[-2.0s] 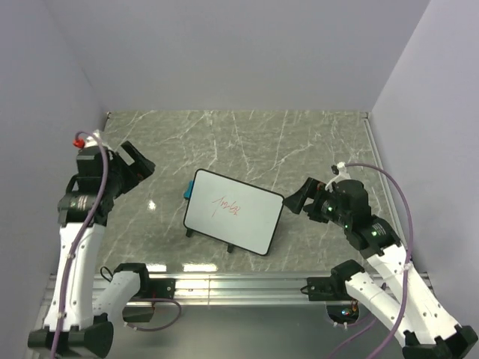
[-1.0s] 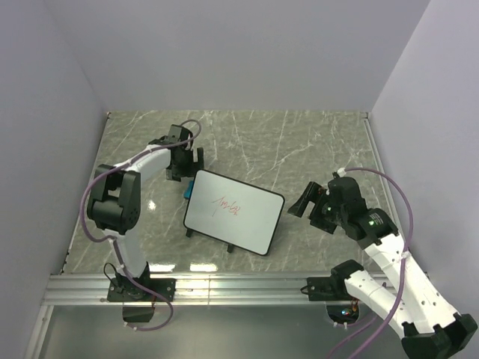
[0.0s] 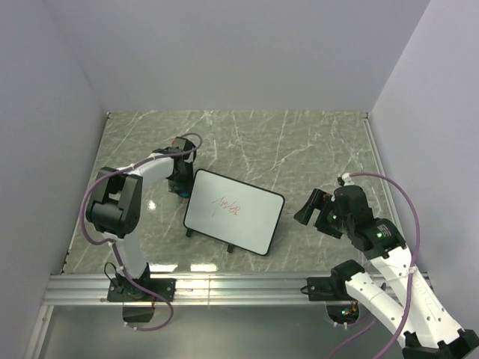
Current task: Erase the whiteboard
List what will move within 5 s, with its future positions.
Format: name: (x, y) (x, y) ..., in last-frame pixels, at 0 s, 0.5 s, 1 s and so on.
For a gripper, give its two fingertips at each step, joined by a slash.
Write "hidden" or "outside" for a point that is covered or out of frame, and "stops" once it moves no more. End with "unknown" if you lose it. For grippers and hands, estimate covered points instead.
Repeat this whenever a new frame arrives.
blue eraser: (185, 189) (190, 185) (194, 180) (215, 192) (233, 207) (236, 217) (210, 212) (221, 212) (225, 210) (208, 211) (222, 211)
robot's left gripper: (180, 193)/(189, 192) (176, 193)/(184, 193) (174, 179)/(182, 177) (212, 202)/(220, 202) (234, 214)/(242, 215) (227, 225)/(235, 226) (210, 217)/(218, 216) (210, 216)/(217, 215) (237, 219)/(245, 220) (197, 217)/(204, 215) (216, 219)/(223, 218)
robot's right gripper: (296, 216)/(317, 225) (292, 210)/(314, 216) (273, 199)/(293, 200) (270, 198)/(284, 199) (271, 200)/(277, 200) stops

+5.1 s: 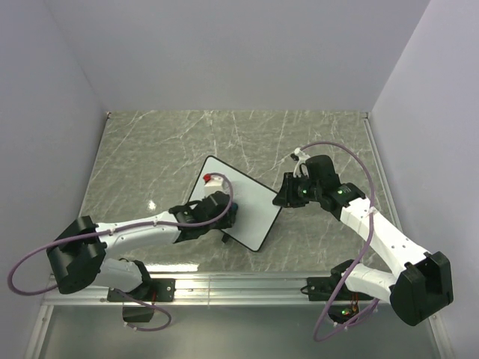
blue eraser: (231, 211) (237, 206) (211, 195) (249, 195) (217, 182) (220, 178) (238, 177) (238, 178) (200, 172) (179, 185) (168, 192)
black-framed whiteboard: (234, 203) (234, 203) (235, 201) (237, 198) (238, 197) (238, 196) stops
robot's left gripper: (226, 217)/(234, 217) (231, 210)/(239, 210) (204, 200)/(212, 198) (247, 201)/(255, 202) (213, 185)/(220, 184) (201, 185)/(208, 183) (235, 185)/(242, 185) (242, 185)/(249, 185) (198, 179)/(206, 177) (157, 188)/(164, 185) (151, 201)/(174, 191)
robot's right gripper: (274, 202)/(278, 201) (274, 201)/(278, 201) (274, 202)/(278, 201) (276, 200)/(280, 200) (276, 200)/(280, 200) (276, 200)/(279, 200) (275, 200)/(279, 200) (275, 200)/(279, 199) (275, 199)/(279, 198) (276, 198)/(279, 198) (276, 199)/(292, 197)

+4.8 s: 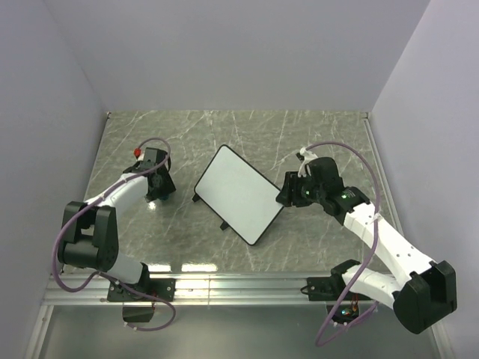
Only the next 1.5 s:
robot's left gripper: (156, 198)/(170, 192) (149, 190)/(173, 179) (141, 155)/(166, 141) (131, 119)/(158, 102)
robot's right gripper: (276, 198)/(287, 197) (280, 195)/(298, 194) (289, 193)/(307, 192) (284, 219)/(298, 217)

